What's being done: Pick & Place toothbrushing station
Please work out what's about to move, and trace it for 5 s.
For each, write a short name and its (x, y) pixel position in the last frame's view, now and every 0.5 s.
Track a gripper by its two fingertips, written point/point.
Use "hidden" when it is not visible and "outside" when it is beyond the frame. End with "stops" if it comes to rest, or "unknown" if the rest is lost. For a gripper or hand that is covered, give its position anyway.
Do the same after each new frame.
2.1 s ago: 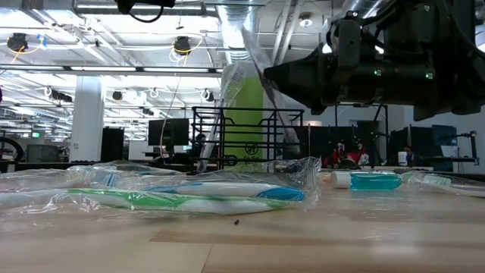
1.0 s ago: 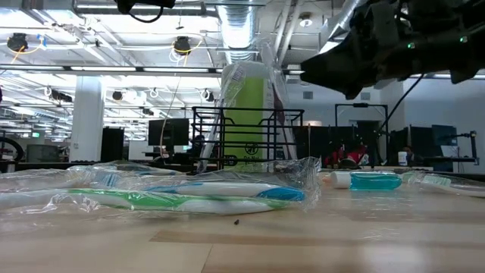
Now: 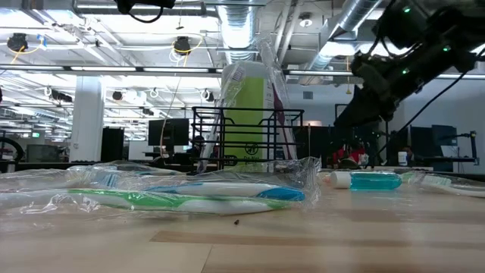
wrapped orange and white toothbrush: (345, 175) (345, 175) (345, 175) (345, 175) (345, 175) (345, 175) (345, 175) (345, 175) (345, 174) (335, 143) (322, 105)
robot's right gripper: (334, 125)/(337, 128) (346, 146)/(349, 146) (344, 163)/(346, 162) (346, 172)/(348, 170) (344, 168)/(346, 166) (345, 169)/(346, 167) (346, 174)/(347, 172) (341, 175)/(342, 174) (340, 175)/(340, 175) (323, 141)/(323, 141) (305, 87)/(305, 87)

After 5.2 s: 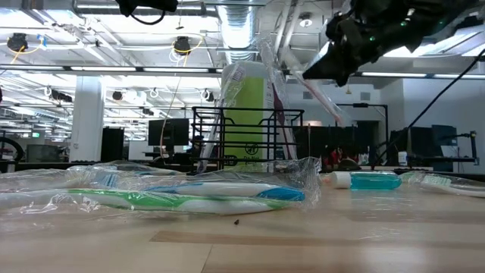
wrapped orange and white toothbrush: (317, 90) (305, 55) (299, 46) (298, 45) (297, 44) (296, 42) (290, 56) (283, 69) (277, 82) (276, 93) (276, 104)
robot's left gripper: (176, 9)/(177, 6) (176, 9)/(177, 6) (176, 9)/(177, 6) (175, 18)/(176, 15) (175, 18)/(176, 14) (177, 15)/(178, 11) (178, 15)/(179, 12) (177, 23)/(178, 20) (178, 21)/(179, 18) stops
robot's right gripper: (303, 74)/(303, 74) (298, 40)/(298, 40) (293, 29)/(293, 29) (288, 13)/(288, 13) (310, 14)/(310, 14) (296, 25)/(296, 25) (280, 39)/(280, 39) (274, 64)/(274, 64) (274, 67)/(274, 67) (272, 86)/(272, 86) (272, 98)/(272, 98)

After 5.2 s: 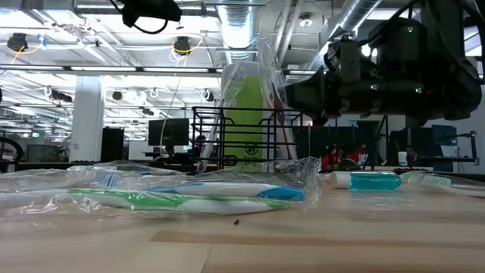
small blue mouthwash bottle: (366, 180) (366, 180) (366, 180) (366, 180) (366, 180) (366, 180) (367, 180) (371, 180) (382, 180) (369, 147) (333, 76)
robot's right gripper: (272, 95)/(272, 96) (276, 86)/(275, 92) (302, 93)/(300, 99) (330, 116)/(328, 121) (341, 148)/(337, 149) (347, 172)/(340, 170) (345, 175)/(337, 173) (344, 190)/(337, 187) (345, 193)/(341, 191) (329, 144)/(325, 145) (299, 45)/(294, 53)

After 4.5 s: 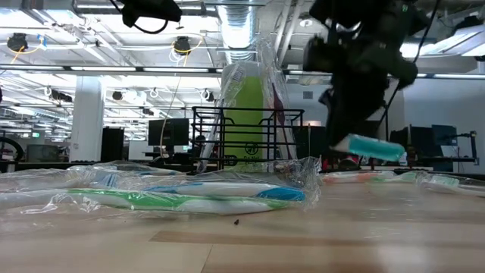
small blue mouthwash bottle: (369, 147) (333, 76) (299, 17) (289, 2) hidden hidden hidden hidden hidden hidden (257, 4)
robot's left gripper: (180, 19)/(181, 15) (185, 10)/(186, 7) (211, 4)/(211, 0) outside outside outside outside outside outside outside outside
robot's right gripper: (329, 144)/(325, 145) (299, 45)/(294, 53) outside outside outside outside outside outside outside outside outside

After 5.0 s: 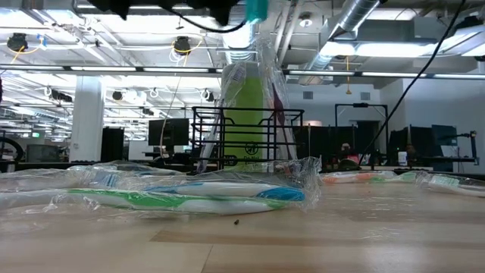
small blue mouthwash bottle: (257, 4) (232, 21) (228, 50) (238, 79) (243, 94) (243, 96) (243, 96) (242, 100) (240, 104) stops
robot's left gripper: outside (238, 24)/(236, 17) (234, 50)/(233, 44) (243, 79)/(245, 74) (247, 97)/(249, 93) (247, 97)/(250, 92) (247, 97)/(250, 91) (247, 97)/(249, 92) (246, 103)/(247, 98) stops

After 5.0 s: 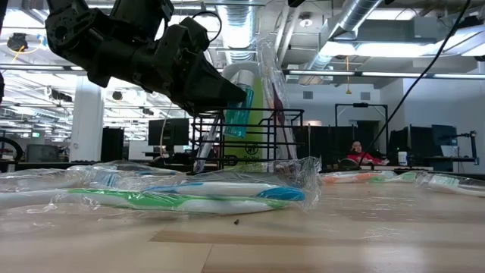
small blue mouthwash bottle: (239, 105) (242, 141) stops
robot's left gripper: (245, 104)/(246, 97) (245, 105)/(245, 98) (236, 86)/(235, 78) (193, 86)/(189, 78) (120, 133)/(110, 128) (99, 156)/(86, 153) (105, 168)/(89, 167) (102, 171)/(81, 172) (97, 173)/(76, 173) (93, 184)/(73, 186) (96, 180)/(86, 181)

